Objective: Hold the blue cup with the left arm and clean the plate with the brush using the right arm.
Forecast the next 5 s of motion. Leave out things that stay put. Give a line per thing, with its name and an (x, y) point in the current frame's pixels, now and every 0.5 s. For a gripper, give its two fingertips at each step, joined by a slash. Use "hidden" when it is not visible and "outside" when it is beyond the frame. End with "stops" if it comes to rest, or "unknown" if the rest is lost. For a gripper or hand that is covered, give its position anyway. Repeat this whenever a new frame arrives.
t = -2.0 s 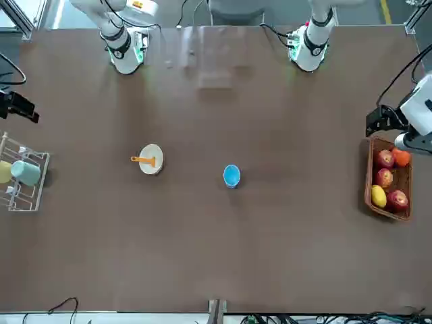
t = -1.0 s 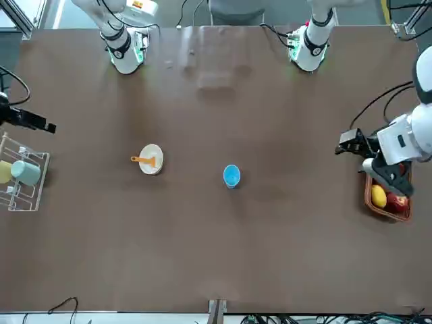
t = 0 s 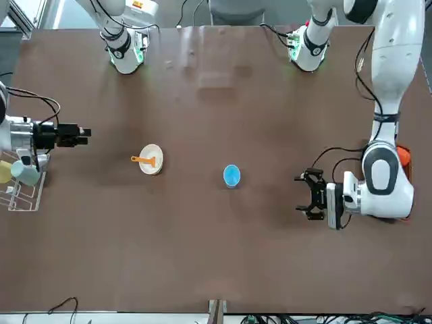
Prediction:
left gripper: (91, 132)/(88, 141) (104, 139)/(103, 150) (117, 146)/(117, 156) (124, 148)/(125, 157) (130, 149)/(130, 158) (133, 147)/(133, 158) (136, 148)/(134, 158) (136, 150)/(134, 159) (137, 152)/(135, 159) stops
right gripper: (294, 179)/(296, 209) (279, 179)/(278, 207) (262, 171)/(262, 199) (254, 170)/(254, 197) (245, 169)/(244, 196) (232, 167)/(232, 193) (229, 168)/(229, 195) (226, 167)/(226, 194) (225, 171)/(225, 190) stops

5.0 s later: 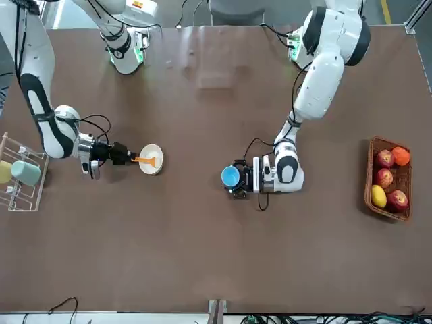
orange brush: (146, 161) (146, 161) (146, 161) (146, 161) (147, 161) (148, 161) (147, 161) (151, 157) (159, 146) (177, 144) (190, 144)
left gripper: (138, 155)/(135, 161) (138, 156)/(135, 161) (138, 156)/(136, 161) (138, 157)/(137, 161) (139, 157)/(138, 161) (139, 157)/(138, 161) (138, 156)/(137, 161) (141, 153)/(140, 157) (153, 140)/(151, 144) (171, 135)/(168, 138) (186, 135)/(184, 138)

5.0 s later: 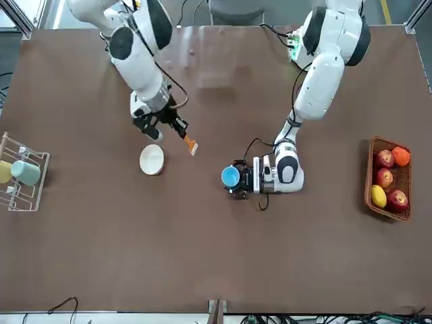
orange brush: (190, 144) (204, 147) (217, 150) (228, 154) (229, 162) (229, 167) (228, 168) (228, 170) (227, 171) (230, 171) (234, 174)
left gripper: (186, 135)/(184, 138) (201, 137)/(198, 139) (216, 139)/(212, 141) (227, 143)/(224, 144) (227, 151)/(224, 152) (228, 155)/(224, 157) (228, 158)/(224, 160) (228, 161)/(225, 162) (227, 163)/(224, 164) (230, 162)/(227, 163) (234, 165)/(231, 167)

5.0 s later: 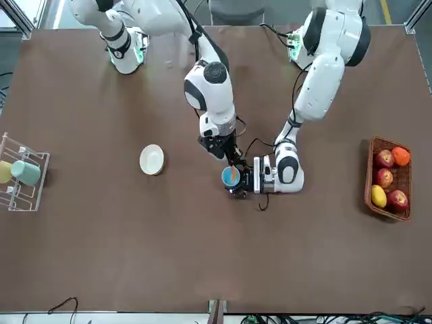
orange brush: (234, 174) (230, 177) (229, 177) (229, 177) (231, 176) (233, 178) (230, 179) (227, 178) (226, 176) (224, 173) (217, 166)
left gripper: (234, 165)/(231, 167) (230, 170)/(227, 171) (228, 171)/(225, 173) (228, 170)/(225, 171) (231, 169)/(228, 170) (233, 172)/(229, 173) (230, 176)/(227, 178) (227, 176)/(223, 177) (226, 173)/(223, 174) (224, 169)/(221, 171) (216, 162)/(212, 165)

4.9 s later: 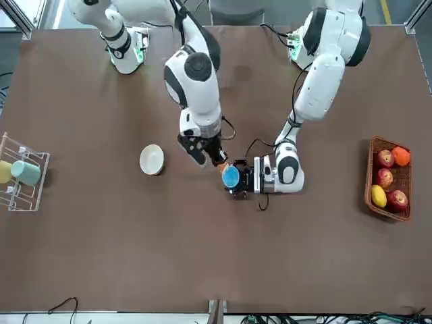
orange brush: (222, 167) (196, 162) (174, 158) (154, 157) (135, 155) (132, 155) (134, 156) (138, 155) (142, 153) (144, 154) (146, 155)
left gripper: (221, 163)/(217, 166) (194, 159)/(190, 162) (170, 157)/(167, 161) (148, 157)/(146, 161) (125, 157)/(124, 162) (122, 157)/(121, 162) (124, 157)/(123, 162) (128, 155)/(126, 160) (131, 151)/(130, 157) (134, 151)/(132, 157) (135, 153)/(134, 158)
right gripper: (225, 171)/(225, 189) (227, 167)/(226, 192) (227, 165)/(226, 192) (228, 162)/(227, 190) (228, 160)/(227, 187) (248, 158)/(247, 186) (272, 157)/(271, 186) (300, 158)/(302, 187) (324, 163)/(332, 191) (337, 161)/(355, 188) (346, 154)/(368, 179)

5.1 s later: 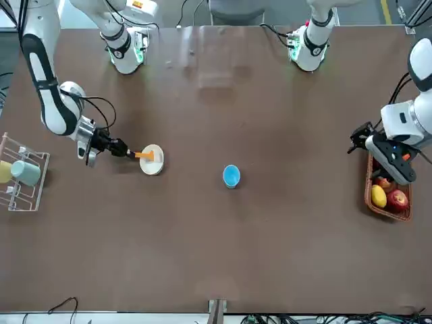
left gripper: (136, 153)/(134, 158) (136, 153)/(135, 159) (138, 155)/(136, 159) (139, 155)/(138, 160) (141, 155)/(139, 160) (143, 152)/(139, 161) (142, 151)/(138, 162) (137, 153)/(133, 163) (131, 155)/(125, 162) (125, 157)/(117, 163) (121, 159)/(112, 164)
right gripper: (348, 153)/(371, 178) (350, 156)/(373, 176) (355, 154)/(383, 163) (358, 147)/(387, 153) (361, 143)/(390, 147) (363, 142)/(392, 146) (363, 142)/(392, 146) (369, 143)/(399, 145) (367, 143)/(397, 145) (368, 143)/(399, 145) (370, 142)/(401, 144)

